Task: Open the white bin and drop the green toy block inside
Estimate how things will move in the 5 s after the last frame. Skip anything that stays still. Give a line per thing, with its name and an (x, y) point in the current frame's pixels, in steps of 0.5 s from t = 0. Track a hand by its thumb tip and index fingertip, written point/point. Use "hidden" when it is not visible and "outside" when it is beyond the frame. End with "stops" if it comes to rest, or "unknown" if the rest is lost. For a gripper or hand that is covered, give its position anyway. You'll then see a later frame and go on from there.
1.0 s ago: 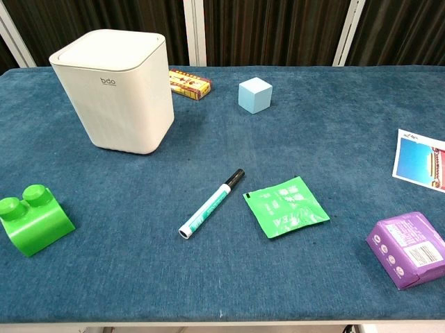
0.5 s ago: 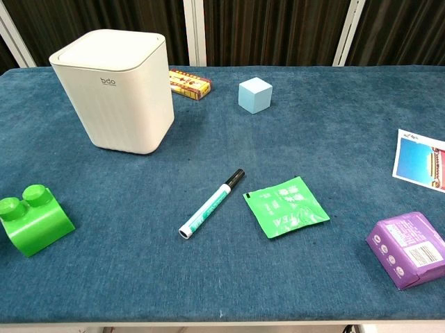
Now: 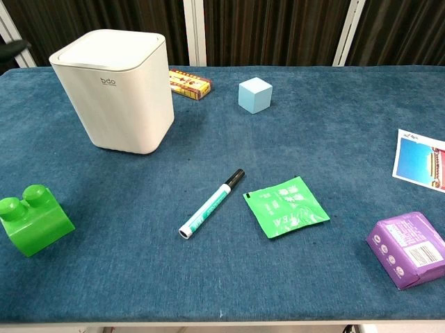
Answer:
white bin with hinged lid: (116, 91) (117, 91) (116, 83) stops
green toy block: (35, 220) (35, 220) (35, 220) (35, 220) (35, 220) (35, 220) (32, 200) (42, 135) (80, 45) hidden hidden
black and white robot hand: (0, 118)/(29, 44) (64, 110)/(91, 53) (88, 70)/(109, 22) (69, 90)/(93, 21) (56, 204)/(94, 94) (45, 250)/(80, 165) (34, 236)/(57, 168) (49, 170)/(62, 109) (91, 79)/(100, 31) (125, 43)/(130, 0) (67, 81)/(61, 0)

